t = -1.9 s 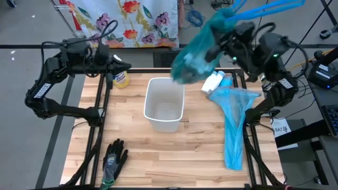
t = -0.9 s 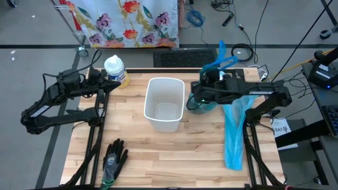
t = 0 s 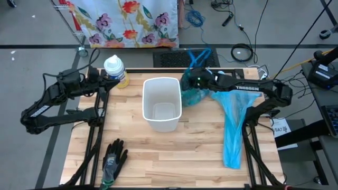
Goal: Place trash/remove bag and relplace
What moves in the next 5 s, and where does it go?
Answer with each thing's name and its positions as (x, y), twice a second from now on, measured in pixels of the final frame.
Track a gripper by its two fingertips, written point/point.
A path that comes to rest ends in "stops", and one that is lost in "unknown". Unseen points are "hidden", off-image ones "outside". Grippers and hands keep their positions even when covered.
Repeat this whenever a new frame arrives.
robot's left gripper: (123, 81)/(123, 81) (124, 80)/(124, 80) (124, 81)/(124, 81) (124, 81)/(124, 81) (124, 83)/(124, 83) (124, 86)/(124, 86) (124, 89)/(124, 89) (129, 94)/(129, 94) (132, 95)/(132, 95) (136, 94)/(136, 94) (138, 94)/(138, 94)
robot's right gripper: (186, 80)/(186, 80) (188, 87)/(188, 87) (187, 88)/(188, 88) (190, 89)/(193, 88) (196, 94)/(199, 93) (202, 103)/(204, 102) (203, 115)/(206, 113) (205, 129)/(209, 128) (228, 122)/(233, 121) stops

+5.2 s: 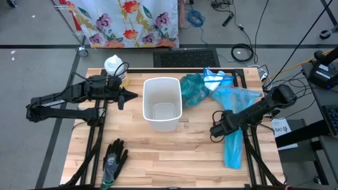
light blue plastic bag: (234, 118) (228, 117) (216, 116) (205, 100) (185, 84) (171, 92) (169, 95) (168, 95) (166, 95) (165, 91) (164, 88)
robot's left gripper: (138, 96)/(138, 96) (142, 98)/(142, 98) (144, 96)/(144, 97) (144, 96)/(144, 96) (144, 96)/(144, 96) (143, 87)/(143, 88) (141, 84)/(142, 86) (142, 93)/(141, 93) (149, 82)/(149, 80) (145, 64)/(142, 63) (142, 63)/(138, 61)
robot's right gripper: (227, 126)/(230, 125) (219, 127)/(219, 127) (215, 110)/(215, 110) (211, 82)/(211, 82) (164, 77)/(164, 77) (146, 90)/(146, 90) (151, 93)/(151, 93) (148, 90)/(148, 90) (148, 95)/(148, 95) (150, 102)/(150, 102) (150, 104)/(150, 104)

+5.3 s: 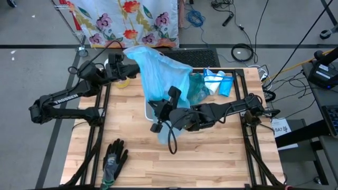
light blue plastic bag: (163, 85) (165, 90) (168, 97) (170, 99) (166, 90) (160, 81) (153, 81) (148, 81) (146, 79) (144, 77) (137, 74)
robot's left gripper: (143, 67)/(138, 66) (144, 66)/(140, 65) (150, 78)/(149, 76) (158, 75)/(157, 74) (154, 71)/(154, 71) (129, 55)/(129, 55) (113, 47)/(113, 47) (112, 39)/(112, 39) (109, 35)/(109, 35) (107, 31)/(107, 31) (107, 33)/(107, 33)
robot's right gripper: (149, 101)/(149, 101) (148, 101)/(148, 101) (146, 105)/(146, 105) (145, 114)/(145, 114) (149, 111)/(149, 110) (157, 107)/(160, 101) (174, 101)/(177, 97) (166, 85)/(166, 85) (145, 90)/(145, 90) (163, 89)/(163, 89) (155, 79)/(155, 79)

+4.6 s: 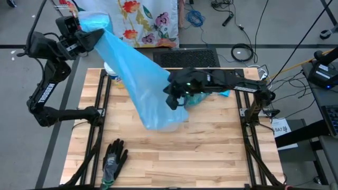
light blue plastic bag: (144, 77) (136, 73) (135, 74) (138, 73) (142, 71) (146, 75) (153, 87) (157, 94) (157, 95) (159, 98) (159, 98)
robot's left gripper: (107, 31)/(107, 31) (107, 34)/(107, 34) (118, 39)/(118, 39) (124, 35)/(124, 35) (124, 39)/(124, 39) (127, 53)/(127, 53) (154, 88)/(154, 88) (167, 114)/(167, 114) (170, 115)/(170, 118) (172, 116)/(173, 123) (160, 101)/(162, 109)
robot's right gripper: (164, 90)/(164, 90) (159, 80)/(159, 80) (160, 90)/(160, 90) (139, 101)/(139, 101) (161, 84)/(161, 84) (169, 93)/(169, 93) (176, 86)/(176, 86) (175, 93)/(175, 93) (183, 91)/(184, 89) (189, 94)/(190, 92) (186, 92)/(187, 90)

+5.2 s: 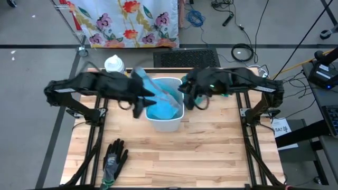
light blue plastic bag: (159, 98) (156, 97) (156, 98) (156, 98) (157, 98) (160, 98) (160, 98) (160, 97) (159, 97) (159, 96) (166, 94)
robot's left gripper: (155, 96)/(157, 103) (133, 86)/(137, 90) (132, 88)/(136, 92) (130, 89)/(135, 92) (132, 92)/(136, 95) (139, 94)/(141, 96) (143, 89)/(143, 89) (140, 83)/(140, 83) (140, 86)/(140, 86) (135, 87)/(135, 87) (131, 82)/(131, 82)
robot's right gripper: (179, 88)/(180, 87) (165, 83)/(166, 81) (161, 86)/(161, 84) (159, 88)/(159, 87) (159, 90)/(160, 88) (160, 93)/(160, 93) (167, 84)/(167, 84) (165, 81)/(167, 78) (160, 89)/(163, 83) (161, 84)/(161, 84) (167, 76)/(167, 76)

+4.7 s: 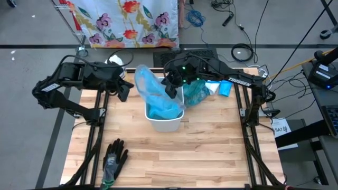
light blue plastic bag: (160, 96) (170, 93) (171, 93) (173, 91) (171, 94) (168, 94) (165, 93) (163, 93) (164, 99) (162, 99) (161, 100)
white plastic bin: (164, 104) (164, 104) (164, 104) (164, 104) (164, 104) (164, 104) (164, 104) (164, 105) (163, 109) (162, 111) (161, 111)
robot's left gripper: (133, 85)/(133, 85) (136, 78)/(136, 78) (145, 74)/(148, 76) (152, 76)/(156, 77) (152, 77)/(156, 78) (154, 82)/(155, 82) (139, 84)/(139, 84) (137, 85)/(137, 85) (138, 95)/(138, 95) (134, 87)/(136, 89) (134, 85)/(136, 89)
robot's right gripper: (162, 82)/(162, 82) (172, 75)/(172, 75) (173, 76)/(173, 76) (173, 74)/(173, 74) (167, 81)/(167, 81) (167, 84)/(167, 84) (183, 77)/(183, 77) (185, 78)/(185, 78) (184, 90)/(184, 90) (182, 92)/(184, 91) (182, 94)/(186, 92)

